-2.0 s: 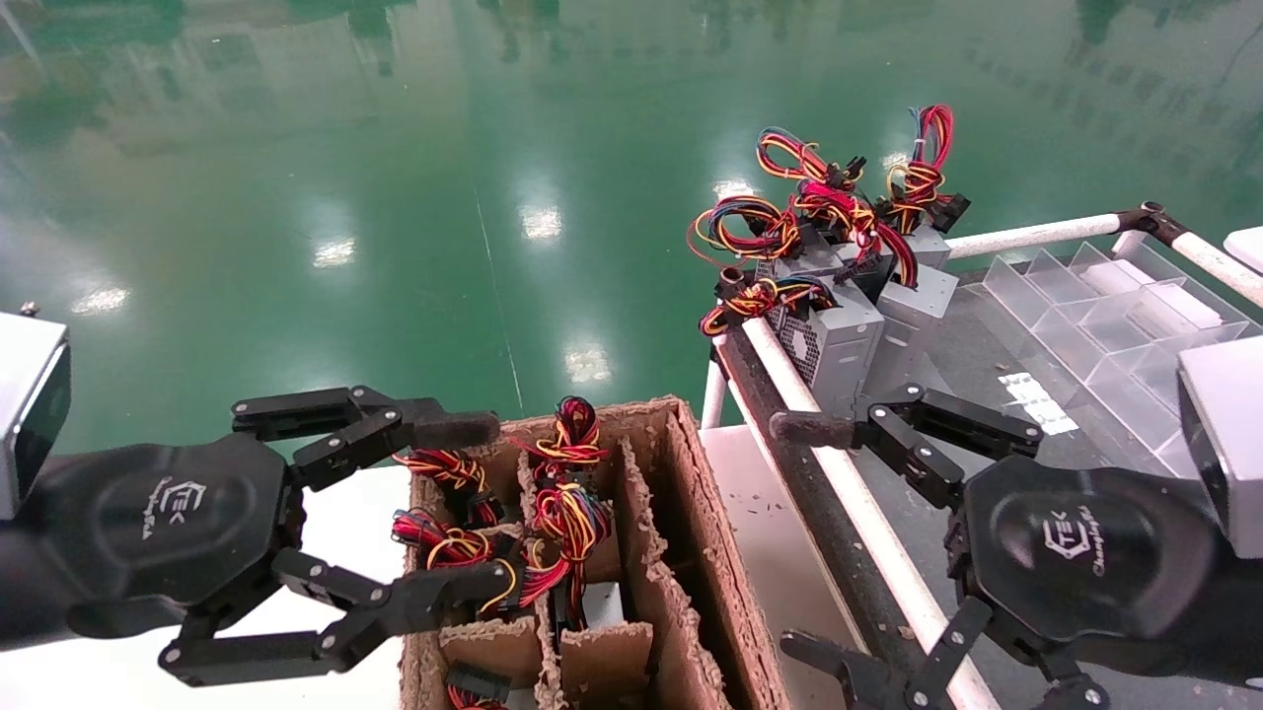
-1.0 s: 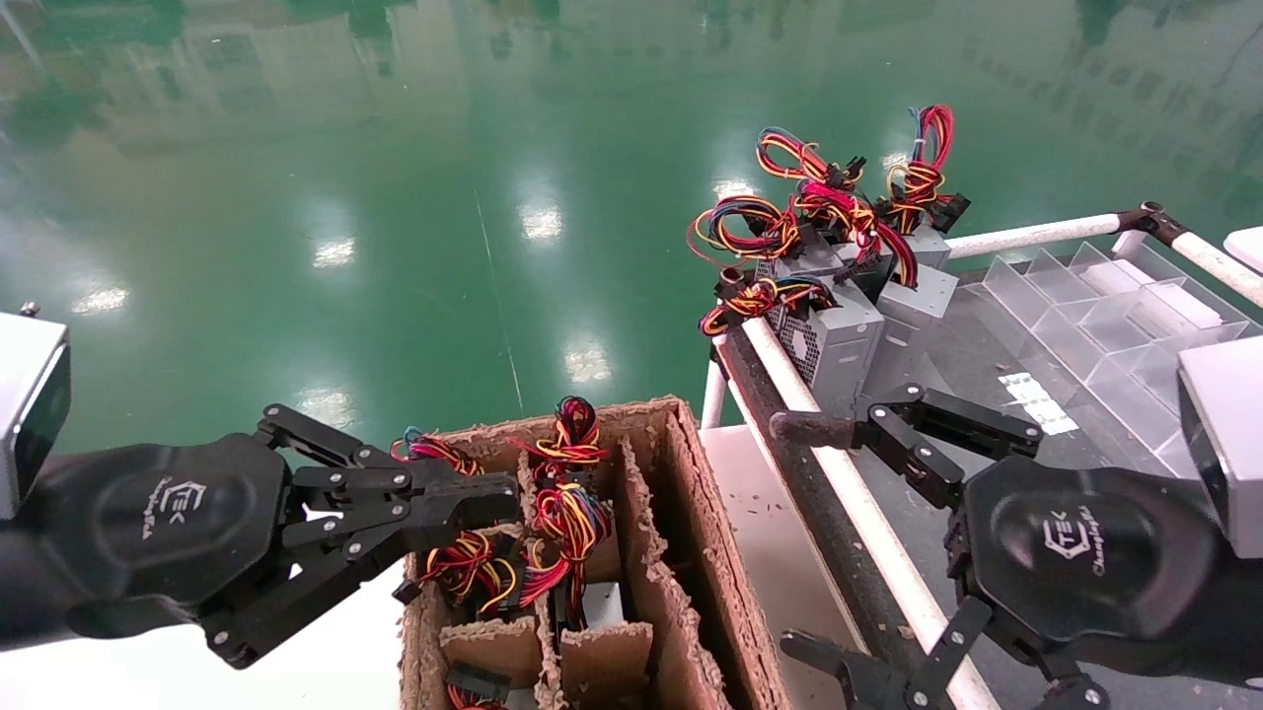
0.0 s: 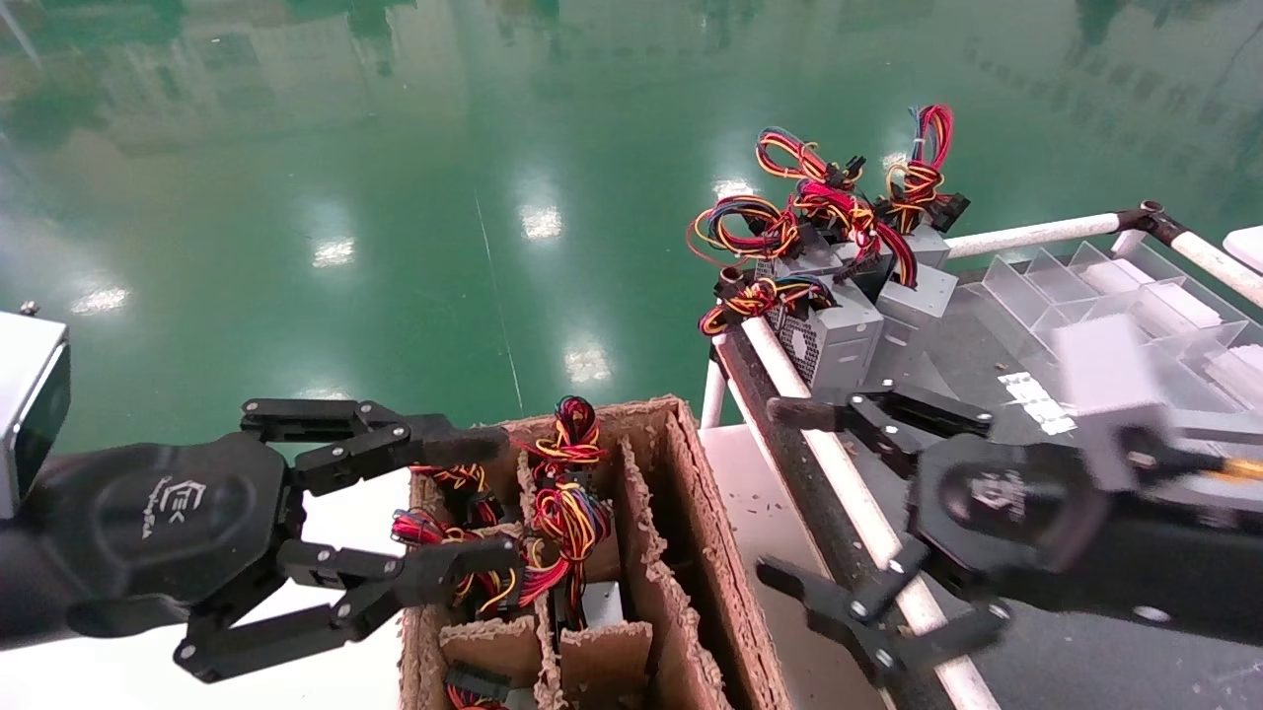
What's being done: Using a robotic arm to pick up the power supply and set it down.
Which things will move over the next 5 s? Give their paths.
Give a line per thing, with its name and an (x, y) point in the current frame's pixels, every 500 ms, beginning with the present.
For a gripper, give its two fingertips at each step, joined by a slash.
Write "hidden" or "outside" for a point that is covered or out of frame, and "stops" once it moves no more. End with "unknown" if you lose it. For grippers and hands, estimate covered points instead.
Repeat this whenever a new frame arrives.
grey power supply with bundled cables: (584, 598) (584, 598) (584, 598) (584, 598) (583, 598) (581, 599) (579, 596) (585, 561) (619, 434) (825, 381) (999, 395)
robot's left gripper: (515, 531)/(514, 464) (497, 580)/(497, 426) (478, 611)/(482, 408) stops
robot's right gripper: (735, 577)/(758, 447) (692, 569)/(719, 462) (618, 614)/(645, 517) (581, 595)/(609, 509) (555, 579)/(582, 516) (549, 546)/(563, 518) (541, 533)/(545, 525) (543, 464)/(545, 459) (617, 262)/(619, 257) (863, 158)/(865, 153) (1082, 209)/(1084, 205)

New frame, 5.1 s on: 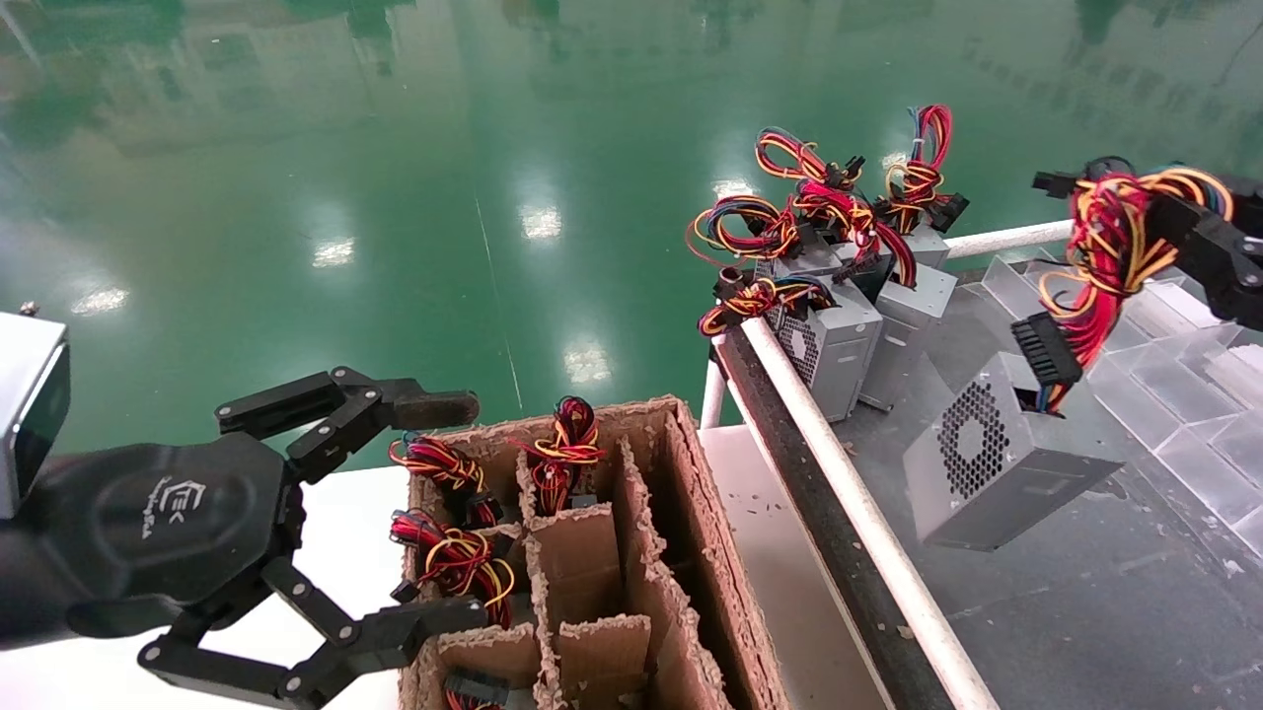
grey power supply with bundled cables: (1030, 400) (1030, 386) (1024, 343) (996, 327) (973, 319) (970, 298) (959, 303) (965, 293) (967, 301) stops
robot's right gripper: (1103, 216)/(1106, 212) (1131, 205)/(1134, 202) (1118, 164)/(1122, 162) (1066, 183)/(1070, 181) (1031, 165)/(1035, 163) (982, 152)/(986, 150) (966, 141)/(970, 140) (982, 135)/(986, 133) (985, 155)/(989, 154) (993, 177)/(1002, 173) (991, 163)/(1025, 151)

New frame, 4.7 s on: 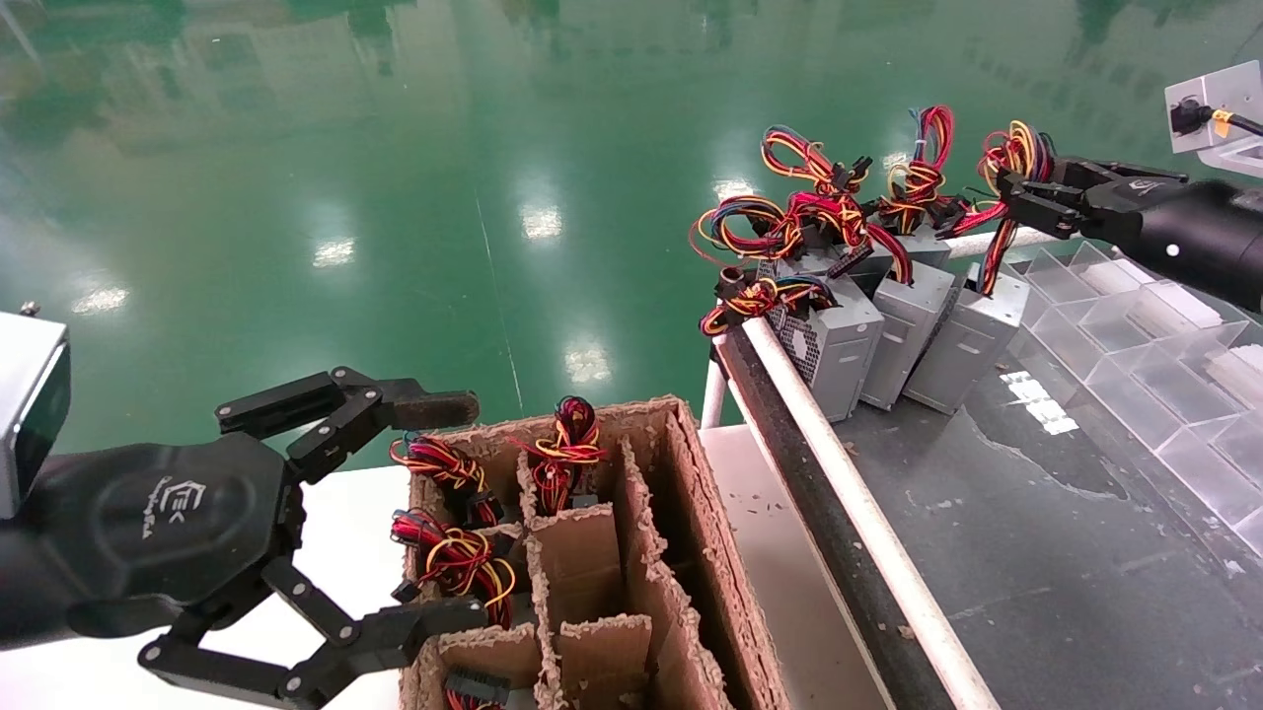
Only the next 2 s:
robot's right gripper: (992, 182)/(1009, 176) (989, 131)/(1037, 111) (960, 104)/(1027, 61) (903, 161)/(965, 104) (847, 260)/(896, 183)

